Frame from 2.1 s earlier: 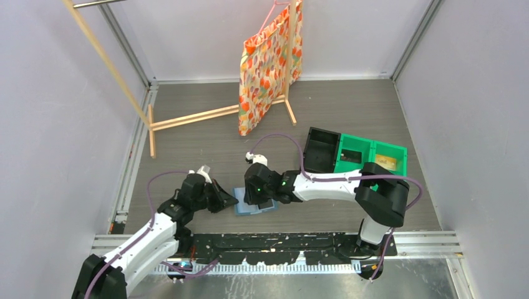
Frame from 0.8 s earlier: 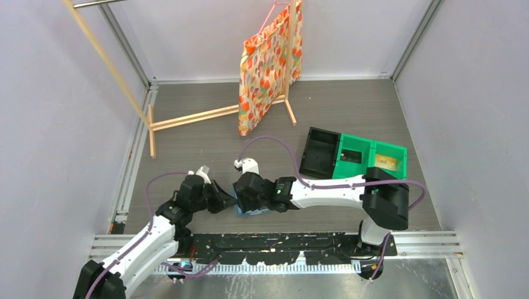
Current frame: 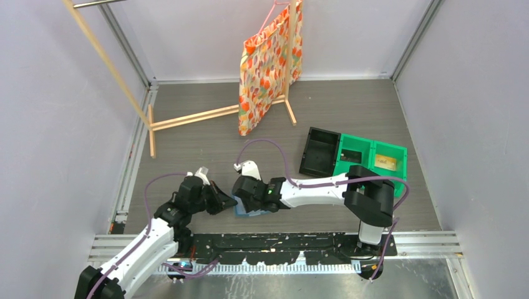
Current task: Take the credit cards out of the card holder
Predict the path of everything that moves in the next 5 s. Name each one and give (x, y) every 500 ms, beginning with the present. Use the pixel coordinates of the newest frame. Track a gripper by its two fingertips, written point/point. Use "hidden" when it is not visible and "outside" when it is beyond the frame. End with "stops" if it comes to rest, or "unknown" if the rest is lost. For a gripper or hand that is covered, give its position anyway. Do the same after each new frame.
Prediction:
robot's right gripper: (247, 204)/(257, 199) (252, 198)/(263, 194) (264, 193)/(275, 190) (244, 203)/(251, 200) (240, 209)/(247, 206) (237, 209)/(244, 206) (240, 209)/(247, 205) (241, 208)/(251, 203) (240, 209)/(250, 204) (239, 208)/(249, 204) (247, 202)/(256, 199)

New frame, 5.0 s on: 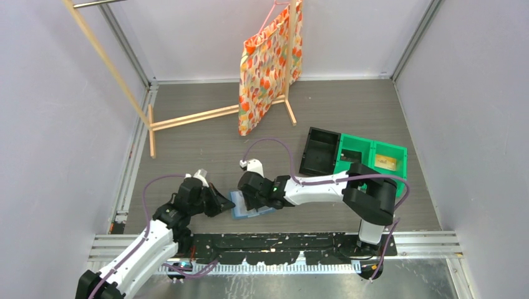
robot's left gripper: (233, 205)/(234, 205) (234, 205)/(234, 204) (234, 204)/(234, 204) (234, 204)/(234, 204) (234, 204)/(235, 204) (234, 206)/(234, 205) (235, 202)/(236, 201) (236, 194)/(237, 194) (238, 193)/(238, 193) (244, 192)/(245, 192) (243, 193)/(243, 193)
robot's right gripper: (247, 202)/(257, 199) (244, 205)/(256, 199) (239, 214)/(251, 206) (242, 210)/(248, 206) (247, 206)/(251, 204) (247, 201)/(254, 199) (243, 201)/(251, 200) (249, 194)/(253, 194) (253, 197)/(253, 197) (250, 197)/(250, 197) (261, 197)/(263, 197)

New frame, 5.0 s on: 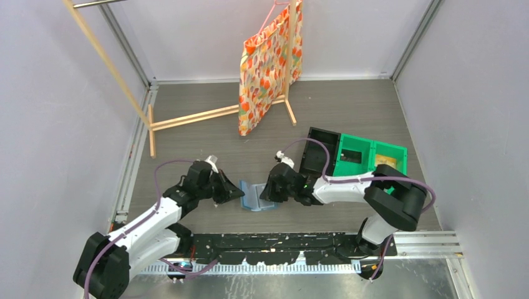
robot's left gripper: (243, 193)/(243, 193) (243, 193)/(243, 193) (245, 191)/(245, 191) (253, 190)/(253, 190) (256, 189)/(257, 189) (255, 189)/(256, 189) (255, 190)/(255, 189) (251, 192)/(251, 192) (236, 200)/(243, 198) (240, 192)/(249, 190) (249, 189)/(257, 187)
robot's right gripper: (261, 197)/(263, 197) (252, 194)/(259, 195) (266, 192)/(271, 192) (272, 192)/(275, 192) (269, 190)/(275, 191) (269, 192)/(276, 193) (273, 190)/(279, 190) (275, 188)/(281, 189) (270, 194)/(273, 194) (272, 193)/(277, 193) (265, 194)/(271, 195)

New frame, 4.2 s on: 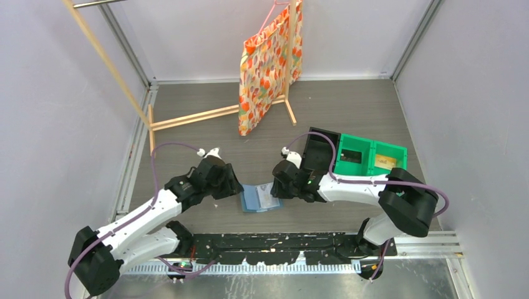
blue card holder: (261, 197) (258, 198) (255, 199) (253, 199) (253, 199) (252, 199) (250, 199) stops
robot's left gripper: (233, 191)/(242, 188) (244, 190)/(252, 188) (245, 200)/(252, 198) (247, 201)/(254, 198) (247, 201)/(253, 199) (246, 201)/(253, 199) (247, 200)/(253, 198) (247, 201)/(252, 199) (245, 202)/(248, 201) (239, 199)/(241, 198) (236, 203)/(238, 202)
robot's right gripper: (272, 192)/(277, 192) (268, 194)/(274, 194) (265, 193)/(270, 193) (264, 197)/(269, 198) (263, 198)/(268, 198) (262, 197)/(268, 198) (257, 198)/(263, 199) (251, 197)/(255, 199) (265, 199)/(270, 200) (265, 198)/(270, 199) (261, 194)/(267, 195)

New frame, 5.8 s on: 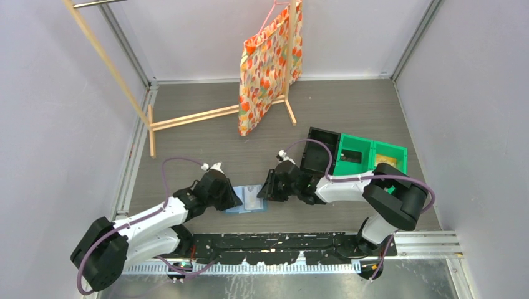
robot's right gripper: (258, 196)/(264, 197) (259, 196)/(264, 197) (257, 196)/(262, 197) (256, 196)/(262, 197) (253, 198)/(258, 199) (254, 199)/(254, 199) (252, 197)/(254, 197) (248, 196)/(251, 197) (242, 195)/(245, 196) (236, 195)/(240, 195) (237, 194)/(241, 195)

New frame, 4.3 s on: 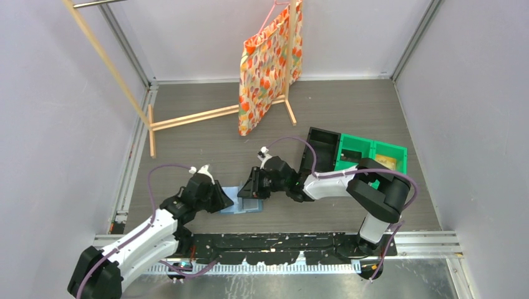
robot's left gripper: (230, 202)/(232, 201) (229, 202)/(232, 201) (229, 202)/(232, 201) (229, 202)/(232, 201) (230, 203)/(233, 201) (227, 204)/(230, 203) (227, 205)/(230, 203) (220, 203)/(224, 201) (205, 206)/(221, 197) (223, 205)/(233, 198) (227, 201)/(231, 198)
robot's right gripper: (238, 195)/(242, 196) (236, 194)/(241, 195) (237, 194)/(240, 194) (236, 193)/(238, 193) (235, 193)/(236, 193) (248, 196)/(251, 197) (256, 196)/(262, 196) (239, 195)/(242, 194) (240, 199)/(243, 199) stops

